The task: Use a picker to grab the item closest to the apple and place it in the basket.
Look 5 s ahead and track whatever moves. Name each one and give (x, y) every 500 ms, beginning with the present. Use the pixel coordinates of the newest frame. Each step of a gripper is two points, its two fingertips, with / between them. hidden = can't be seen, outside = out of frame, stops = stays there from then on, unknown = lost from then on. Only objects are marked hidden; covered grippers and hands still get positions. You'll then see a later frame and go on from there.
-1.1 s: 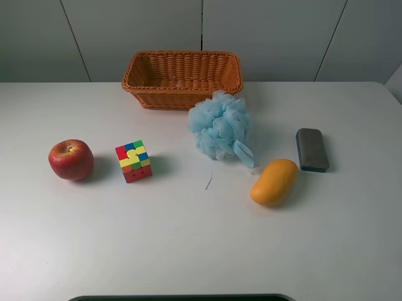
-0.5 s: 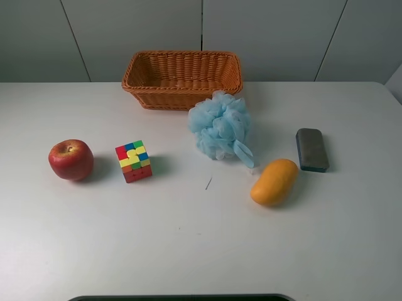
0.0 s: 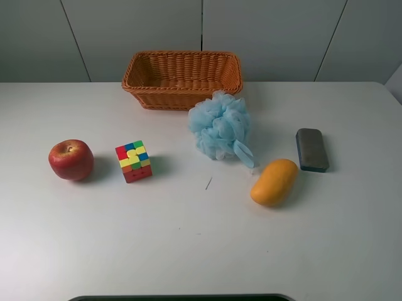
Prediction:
multicolored puzzle cube: (134, 162) (134, 162) (134, 162) (134, 162) (134, 162) (134, 162) (134, 161) (134, 160) (139, 125) (147, 63) (157, 52)
black robot gripper: outside outside outside (124, 161)/(116, 132) (129, 167)/(124, 142) (136, 172)/(129, 148) (138, 173)/(130, 150) (138, 173)/(131, 152) (146, 137)/(133, 117) (160, 73)/(137, 54) (170, 61)/(147, 44)

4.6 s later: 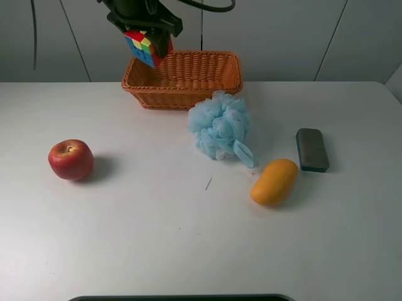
multicolored puzzle cube: (149, 48) (160, 54) (168, 66) (172, 73) (173, 75) stops
black robot gripper: (163, 57)/(138, 39) (172, 62)/(150, 46) (179, 73)/(158, 58) (170, 69)/(145, 55) (148, 48)/(113, 36) (126, 27)/(82, 16) outside outside outside outside outside

